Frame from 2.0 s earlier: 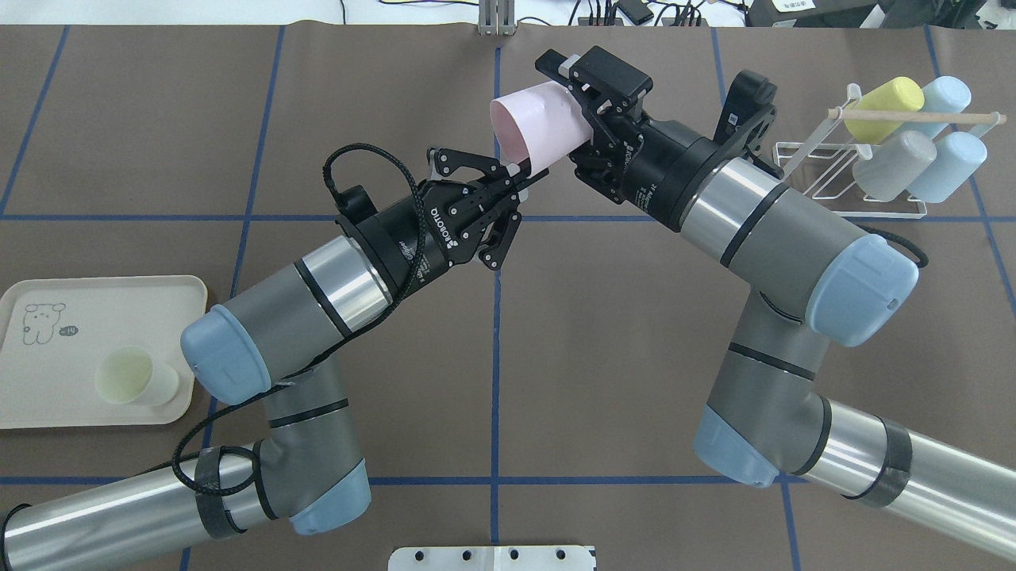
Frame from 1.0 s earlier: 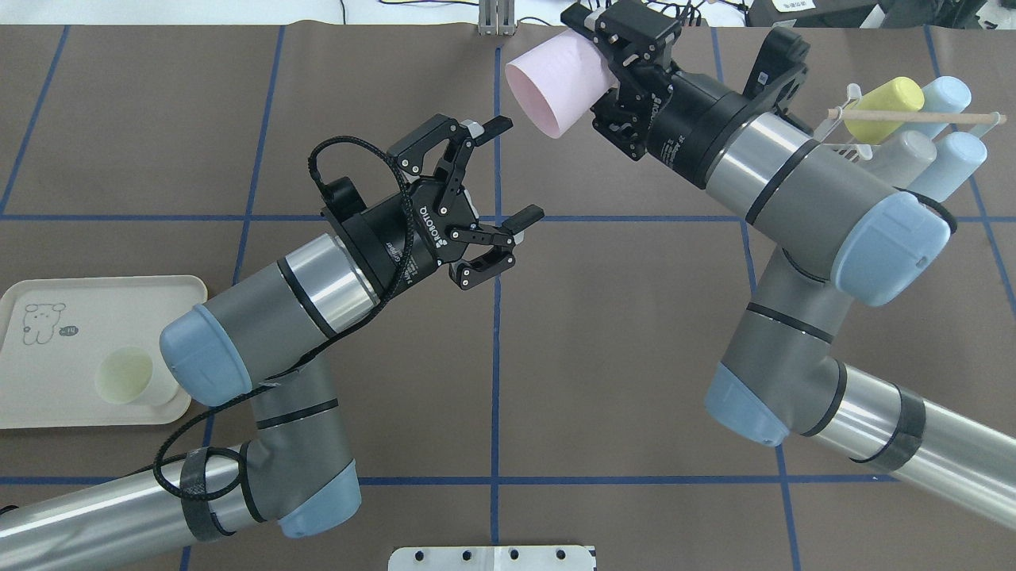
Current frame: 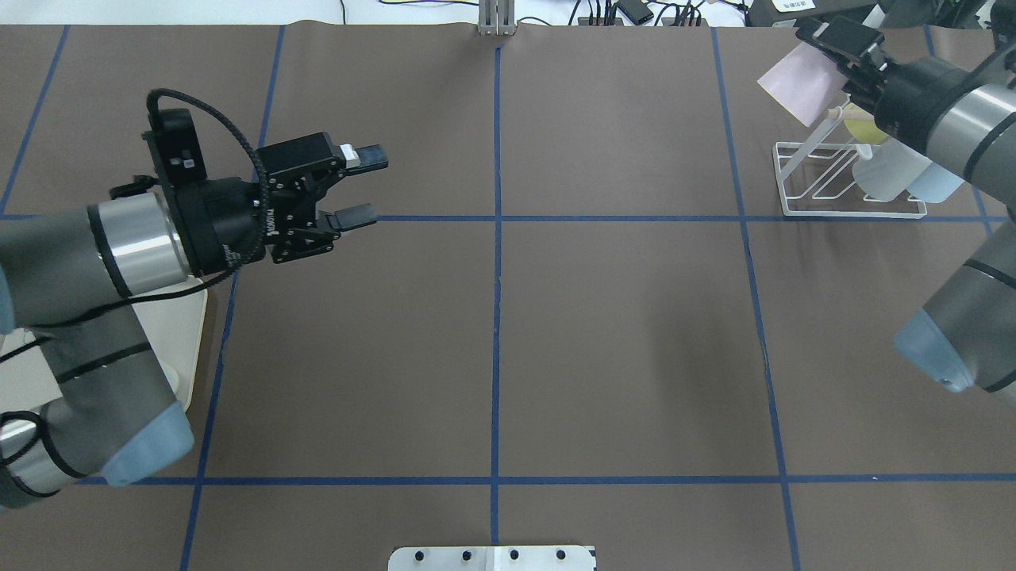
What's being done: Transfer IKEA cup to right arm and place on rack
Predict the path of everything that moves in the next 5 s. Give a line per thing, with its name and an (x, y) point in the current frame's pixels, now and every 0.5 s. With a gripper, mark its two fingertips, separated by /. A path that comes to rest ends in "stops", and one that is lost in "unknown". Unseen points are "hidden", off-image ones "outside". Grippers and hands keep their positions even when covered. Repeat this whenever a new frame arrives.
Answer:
pink cup: (810, 78) (897, 90) (898, 110) (887, 122) (880, 131) (873, 141) (847, 165) (845, 168) (845, 168) (845, 168) hidden
robot's left gripper: (373, 209)/(382, 158) (214, 209)/(236, 188) (162, 218)/(186, 206) (161, 219)/(186, 206) (162, 219)/(187, 206) (163, 219)/(188, 206) (163, 220)/(188, 207) (147, 214)/(176, 202) (102, 210)/(146, 211) (61, 224)/(113, 238) (16, 259)/(68, 281)
robot's right gripper: (802, 29)/(820, 60) (883, 54)/(925, 66) (878, 80)/(925, 87) (869, 89)/(916, 96) (859, 99)/(906, 105) (854, 107)/(901, 112) (846, 113)/(908, 120) (832, 109)/(896, 115) (817, 120)/(878, 125) (772, 129)/(825, 141) (720, 104)/(758, 137)

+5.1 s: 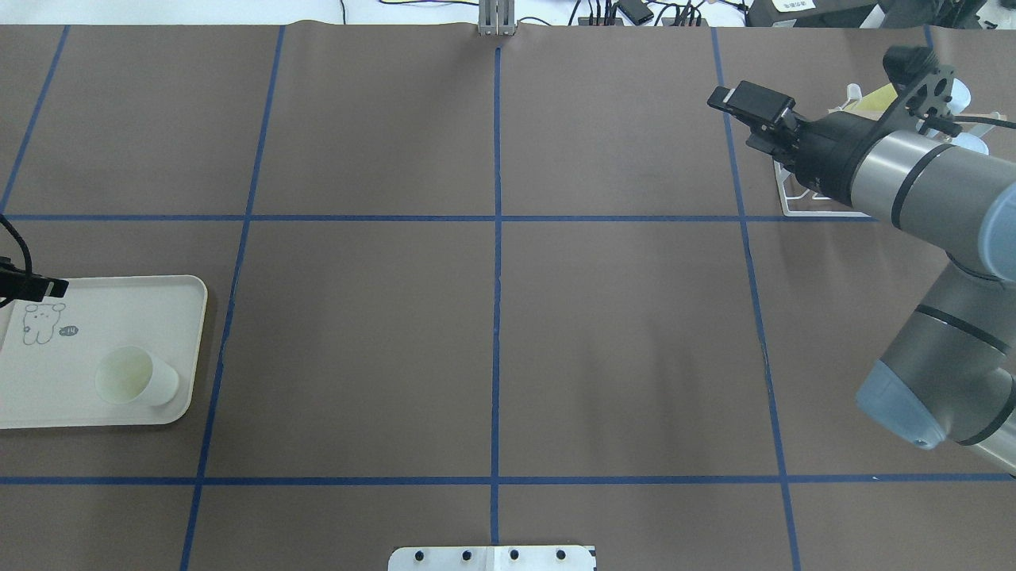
cream white cup: (137, 377) (137, 377) (137, 377) (137, 377) (134, 373) (131, 361) (137, 227) (193, 121) (250, 71) (334, 47) (398, 66)
robot's left gripper: (12, 266)/(65, 288) (35, 303)/(84, 327) (65, 332)/(110, 359) (84, 350)/(122, 375) (105, 362)/(116, 369) (105, 350)/(106, 351) (98, 233)/(99, 233) (162, 134)/(163, 133) (220, 91)/(221, 90) (333, 82)/(332, 80) (399, 95)/(398, 93)
robot's right gripper: (713, 98)/(748, 135) (695, 91)/(723, 135) (694, 92)/(721, 136) (695, 95)/(723, 139) (694, 100)/(723, 143) (693, 98)/(721, 142) (675, 108)/(702, 151) (618, 122)/(642, 169) (562, 96)/(583, 153) (541, 83)/(560, 144) (538, 73)/(550, 139)

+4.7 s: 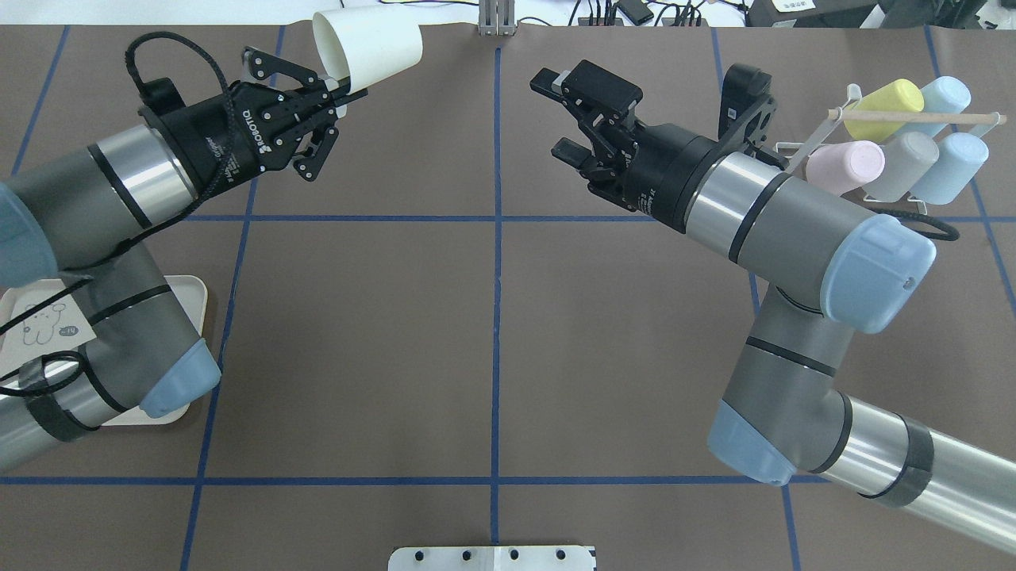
cream white cup: (367, 46) (412, 76) (457, 105) (482, 120) (505, 135) (522, 144) (524, 143) (527, 143) (534, 138) (594, 98) (653, 57)
robot's left gripper: (361, 84)/(360, 82) (413, 108)/(412, 106) (459, 148)/(458, 146) (480, 160)/(479, 159) (509, 174)/(508, 172) (527, 183)/(526, 181) (529, 183)/(529, 181) (529, 182)/(528, 181) (531, 185)/(528, 178) (535, 214)/(508, 156) (527, 223)/(495, 151)
robot's right gripper: (538, 81)/(556, 143) (539, 69)/(548, 137) (539, 74)/(546, 141) (532, 89)/(543, 152) (525, 95)/(538, 155) (515, 87)/(528, 149) (518, 85)/(531, 147) (522, 85)/(535, 147) (519, 92)/(529, 137) (528, 77)/(536, 124) (601, 17)/(606, 68)

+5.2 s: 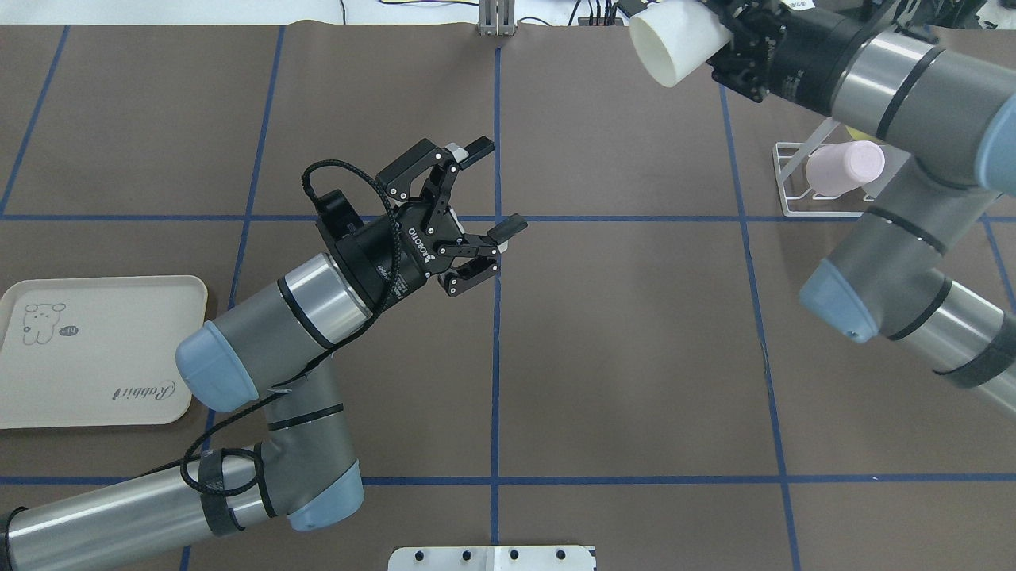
cream white cup: (681, 38) (786, 23) (850, 30) (868, 38) (883, 47) (874, 63) (865, 79) (856, 90) (831, 112) stops
robot's left gripper: (521, 215)/(493, 145) (484, 194)/(475, 129) (374, 191)/(382, 142) (340, 200)/(352, 155) (335, 208)/(349, 163) (334, 210)/(347, 166) (334, 212)/(348, 168) (335, 213)/(348, 169) (335, 214)/(349, 170) (291, 177)/(311, 136) (176, 113)/(211, 94)
robot's right gripper: outside/(679, 34) outside/(798, 12) outside/(872, 6) (847, 12)/(890, 14) (859, 25)/(903, 25) (836, 46)/(880, 44) (840, 62)/(884, 59) (839, 66)/(883, 62) (825, 68)/(885, 62) (863, 48)/(922, 43) (991, 42)/outside

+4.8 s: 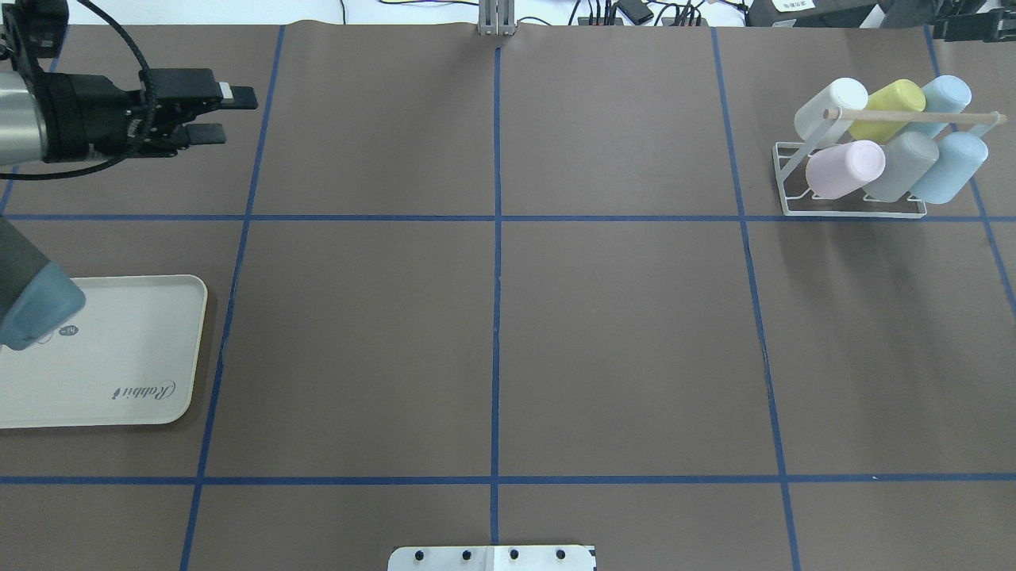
robot's left gripper: (224, 132)/(253, 102) (96, 104)/(140, 105) outside outside outside outside outside outside outside outside outside
robot's right gripper: (937, 33)/(999, 28) outside outside outside outside outside outside outside outside outside outside

